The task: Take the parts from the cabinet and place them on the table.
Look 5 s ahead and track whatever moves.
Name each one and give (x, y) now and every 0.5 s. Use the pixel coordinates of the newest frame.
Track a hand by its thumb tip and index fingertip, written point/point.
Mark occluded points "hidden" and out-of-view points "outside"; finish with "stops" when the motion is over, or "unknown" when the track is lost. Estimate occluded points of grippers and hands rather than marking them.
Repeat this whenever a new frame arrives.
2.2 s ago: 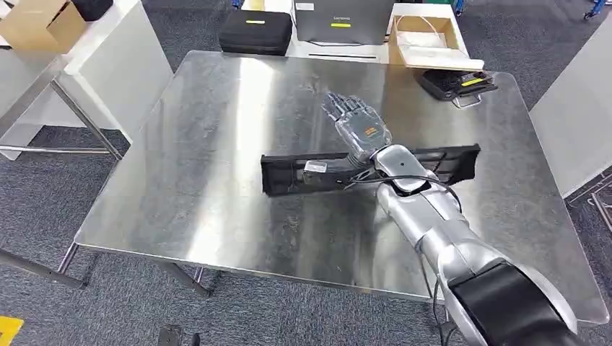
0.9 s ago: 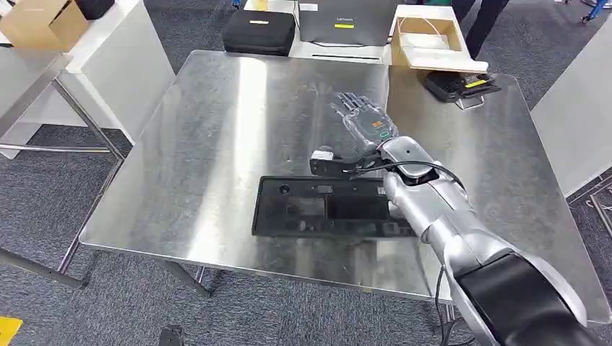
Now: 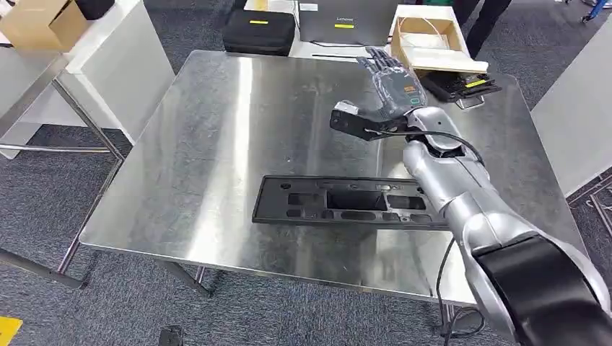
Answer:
black plastic license plate holder: (361, 203) (365, 206) (362, 214) (390, 227) (397, 242) (422, 263) (448, 284) (475, 311) (501, 340) hidden hidden
right robot hand: (339, 102)/(358, 59) (339, 109)/(357, 62) (340, 114)/(359, 68) stops
left hand of person in black trousers: outside outside (179, 2)/(176, 6) (201, 21)/(198, 28) (204, 34)/(201, 42) (255, 31)/(249, 38) (306, 27)/(298, 34) (361, 31)/(351, 38) (416, 37)/(405, 43) (471, 52)/(459, 57) (527, 69)/(513, 74)
right hand of person in black trousers: outside outside outside (240, 10)/(243, 20) (275, 14)/(282, 27) (325, 16)/(331, 30) (374, 19)/(380, 33) (433, 31)/(438, 46) (493, 45)/(497, 61) outside outside

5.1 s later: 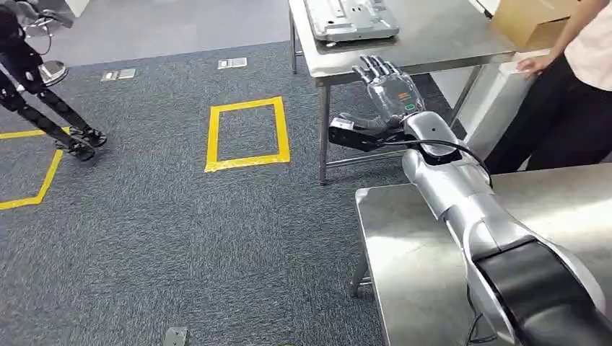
right robot hand: (339, 115)/(353, 68) (340, 118)/(354, 71) (340, 118)/(354, 71) (344, 121)/(359, 75) (347, 124)/(362, 79) (344, 125)/(360, 80) (342, 125)/(358, 81) (341, 127)/(357, 83) (343, 130)/(359, 86) (345, 133)/(361, 90) (352, 160)/(369, 123)
left hand of person in black trousers: (538, 73)/(524, 77) (608, 113)/(593, 113) outside outside outside outside outside outside outside outside outside

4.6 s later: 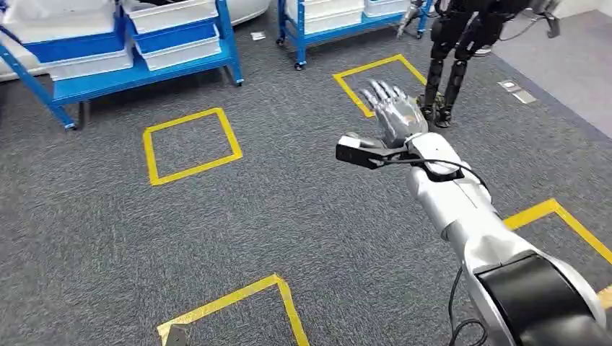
right robot hand: (345, 134)/(361, 91) (354, 166)/(371, 131) (382, 217)/(403, 204) (390, 251)/(406, 246) (387, 272)/(403, 268) (384, 305)/(399, 303) (385, 316)/(402, 316) (387, 322)/(404, 322) outside outside outside
left hand of person in grey trousers: outside outside outside outside outside (12, 113)/(8, 120) (20, 105)/(17, 113) (20, 103)/(17, 112) (21, 103)/(18, 112) (22, 103)/(19, 112) (29, 103)/(26, 111)

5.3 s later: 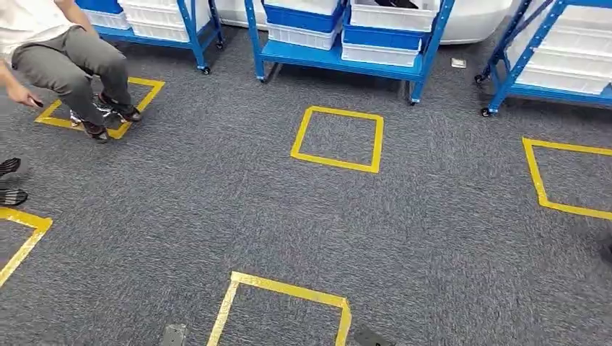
left hand of person in grey trousers: (40, 102)/(36, 109) (39, 102)/(35, 109) (44, 100)/(41, 107) (41, 102)/(37, 108) (45, 99)/(42, 107) (36, 111)/(32, 118) (39, 107)/(35, 115) (26, 123)/(21, 129) (31, 120)/(27, 128) (20, 129)/(16, 136) (11, 141)/(7, 147)
right hand of person in grey trousers: outside outside outside outside outside outside outside outside (105, 57)/(112, 63) (102, 66)/(110, 73) (97, 76)/(106, 84)

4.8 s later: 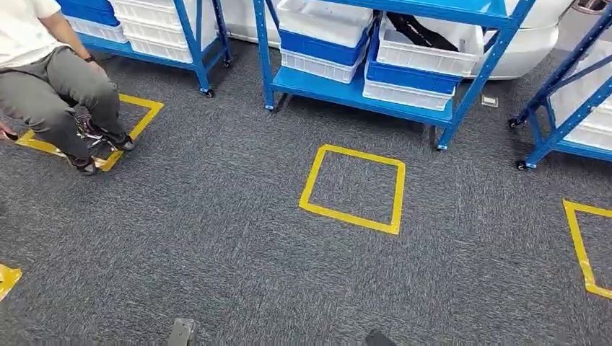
black plastic license plate holder: hidden hidden hidden (446, 3) (414, 2) (362, 0) (339, 0) (345, 0) (348, 0) (331, 0) (325, 9)
left hand of person in black trousers: outside outside outside (496, 11)/(489, 17) (468, 7)/(461, 12) (420, 0)/(414, 3) (396, 0)/(389, 1) (480, 85)/(480, 95) outside outside outside
left hand of person in grey trousers: (14, 134)/(10, 141) (7, 151)/(3, 156) outside outside outside outside outside outside outside outside outside
right hand of person in grey trousers: (99, 72)/(108, 79) (93, 84)/(102, 90) (89, 87)/(98, 94) (86, 88)/(95, 95) (62, 101)/(72, 107) (24, 121)/(35, 127) (13, 137)/(24, 141) (11, 134)/(22, 139) (7, 130)/(16, 134) (2, 150)/(8, 153) outside

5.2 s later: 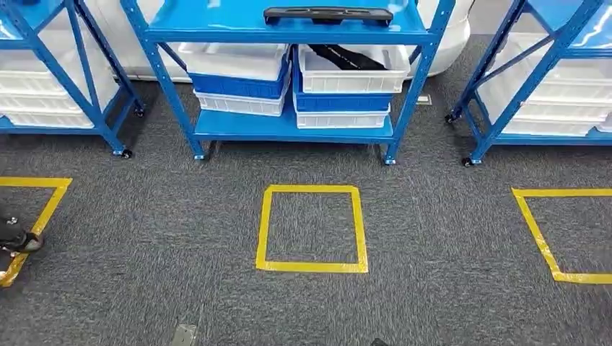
black plastic license plate holder: (328, 14) (292, 29) (310, 50) (302, 54) (346, 63) (355, 72) (359, 78) (357, 78) (356, 79) (358, 80) (361, 81)

